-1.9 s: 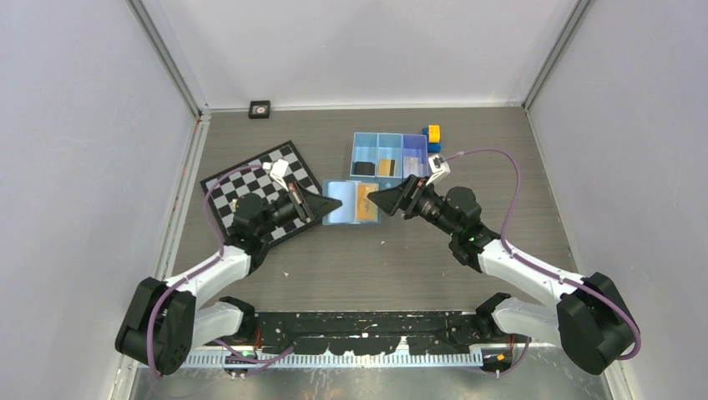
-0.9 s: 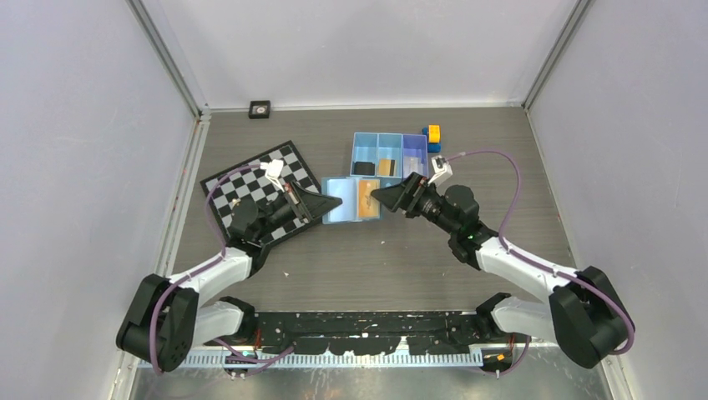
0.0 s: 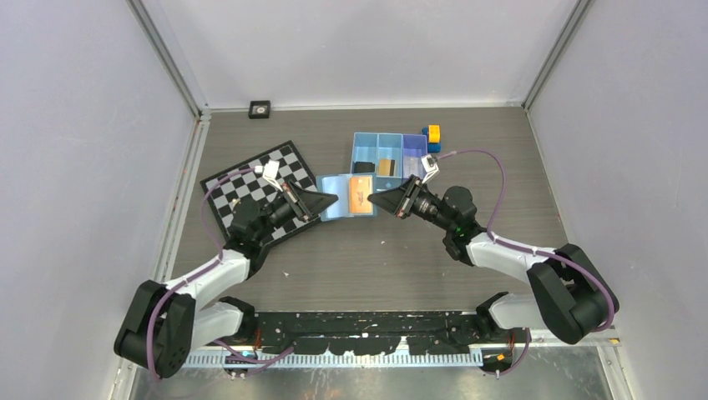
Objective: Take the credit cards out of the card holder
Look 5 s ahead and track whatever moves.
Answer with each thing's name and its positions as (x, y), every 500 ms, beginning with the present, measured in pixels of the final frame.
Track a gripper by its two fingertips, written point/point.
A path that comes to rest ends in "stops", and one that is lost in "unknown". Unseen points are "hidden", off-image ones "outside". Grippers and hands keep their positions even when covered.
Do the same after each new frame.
blue card holder: (347, 196) (351, 199) (354, 203) (352, 203) (350, 202) (348, 203) (345, 204) (341, 205) (338, 207) (341, 206) (344, 205)
robot's left gripper: (336, 196)/(337, 196) (304, 207)/(317, 198) (325, 206)/(331, 204) (346, 210)/(350, 210) (346, 209)/(351, 208) (347, 210)/(351, 209) (340, 204)/(340, 204) (337, 202)/(337, 202) (332, 202)/(333, 202) (336, 202)/(336, 202) (338, 204)/(338, 204)
robot's right gripper: (369, 197)/(369, 197) (372, 199)/(373, 199) (375, 204)/(376, 204) (372, 204)/(373, 204) (370, 202)/(371, 203) (368, 203)/(368, 204) (368, 203)/(369, 203) (360, 202)/(365, 204) (356, 199)/(364, 205) (353, 198)/(358, 205) (360, 198)/(360, 198)

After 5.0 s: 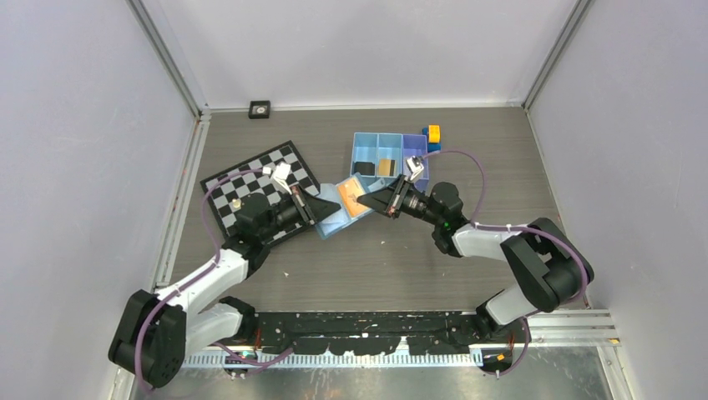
robot's left gripper: (338, 204)/(338, 204) (320, 207)/(330, 203) (338, 205)/(343, 203) (345, 206)/(348, 203) (340, 199)/(341, 199) (335, 196)/(336, 195) (340, 196)/(341, 195) (346, 202)/(346, 202) (347, 206)/(347, 206) (344, 209)/(344, 209) (329, 207)/(329, 207)
robot's right gripper: (359, 199)/(359, 199) (378, 191)/(379, 192) (368, 206)/(369, 206) (359, 208)/(360, 208) (352, 202)/(353, 202) (345, 203)/(346, 203) (346, 204)/(348, 205) (340, 216)/(345, 217) (352, 207)/(355, 209) (359, 209)/(365, 212) (350, 200)/(374, 203)

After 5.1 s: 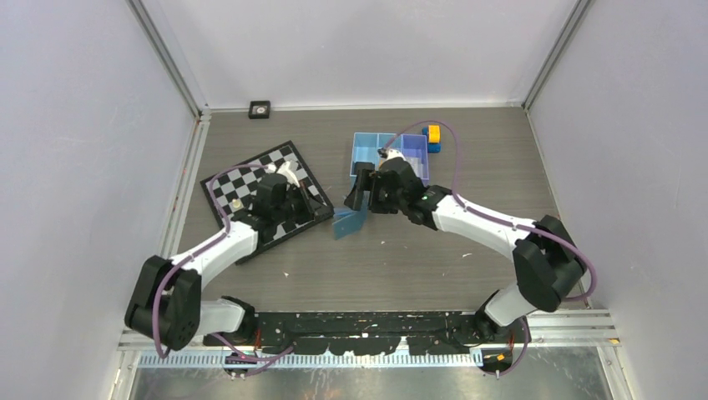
blue card holder: (351, 217) (351, 218) (353, 217) (363, 216) (370, 215) (372, 214) (369, 213) (367, 214) (365, 218) stops
robot's left gripper: (329, 210)/(330, 210) (334, 219)/(334, 219) (335, 219)/(335, 219) (333, 206)/(333, 206) (332, 205)/(342, 202) (355, 211)/(359, 203) (361, 208)/(361, 204) (343, 203)/(345, 195) (338, 202)/(339, 192) (342, 203)/(345, 195) (351, 203)/(352, 203)
robot's right gripper: (347, 202)/(372, 204) (347, 205)/(374, 205) (357, 207)/(366, 206) (372, 204)/(374, 204) (382, 199)/(384, 199) (382, 195)/(384, 195) (381, 194)/(382, 193) (378, 196)/(379, 195) (374, 198)/(375, 197) stops

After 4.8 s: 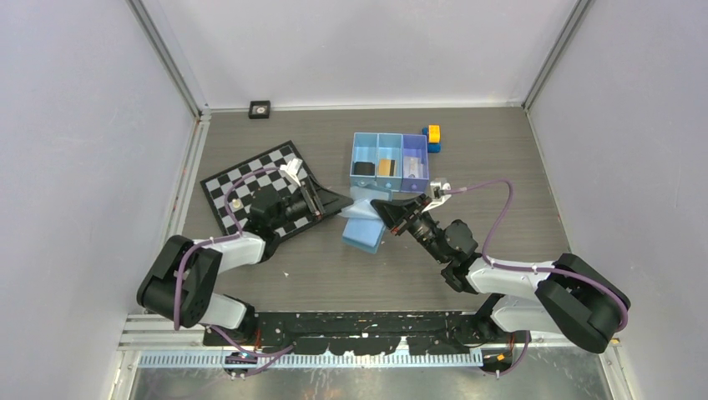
blue card holder: (365, 220) (363, 223) (361, 228) (358, 233) (363, 233) (377, 221) (377, 214) (368, 217) (359, 218) stops
robot's left gripper: (349, 205)/(352, 200) (351, 204)/(351, 204) (347, 206)/(347, 206) (345, 211)/(345, 211) (342, 219)/(344, 218) (316, 212)/(333, 206) (335, 225)/(349, 215) (348, 217)/(358, 210) (353, 214)/(353, 213) (346, 216)/(346, 215) (345, 212)/(346, 212)
robot's right gripper: (373, 200)/(375, 199) (369, 200)/(376, 197) (352, 200)/(358, 197) (364, 207)/(369, 207) (378, 213)/(379, 213) (399, 200)/(400, 201) (397, 195)/(398, 195) (387, 199)/(388, 199) (371, 200)/(376, 201) (374, 204)/(380, 204) (369, 207)/(386, 208)

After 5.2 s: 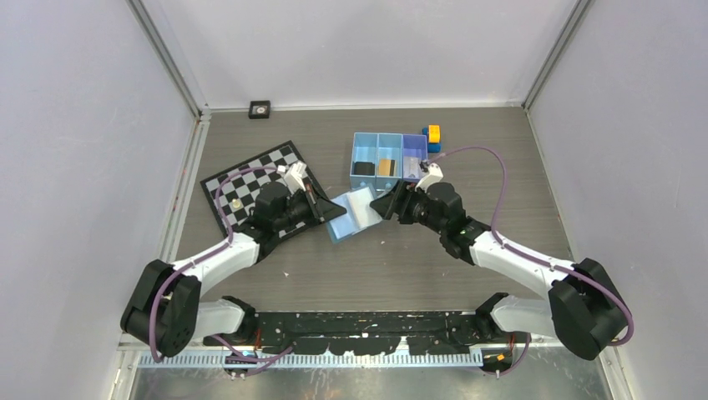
robot's right gripper: (372, 204)/(389, 206) (378, 202)/(384, 203) (369, 207)/(375, 208) (358, 213)/(365, 213) (355, 217)/(357, 217) (360, 218)/(363, 218) (359, 218)/(362, 218) (362, 219)/(364, 218) (358, 216)/(360, 216) (362, 207)/(370, 208) (367, 205)/(372, 206)

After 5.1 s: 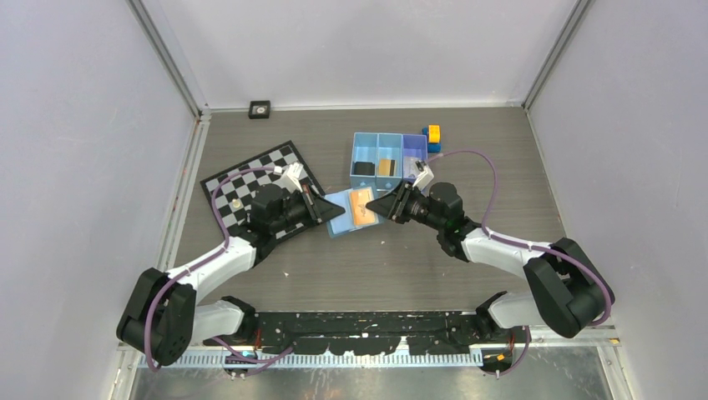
blue card holder: (353, 211) (351, 212) (352, 211) (354, 210) (351, 208) (349, 205) (346, 203) (347, 204) (348, 206) (343, 204) (340, 204)
robot's left gripper: (342, 209)/(343, 209) (335, 211)/(339, 209) (324, 206)/(330, 204) (347, 214)/(351, 212) (352, 212)/(355, 211) (350, 209)/(351, 208) (348, 205)/(348, 205) (349, 208)/(350, 206) (350, 208)/(352, 207) (343, 205)/(343, 205) (343, 204)/(344, 202)
robot's right gripper: (367, 205)/(371, 206) (367, 205)/(368, 205) (370, 204)/(370, 205) (368, 204)/(368, 204) (366, 203)/(366, 203) (364, 201)/(365, 201) (362, 198)/(362, 198) (360, 199)/(360, 199) (361, 199)/(361, 199) (356, 197)/(356, 197) (352, 197)/(353, 198)

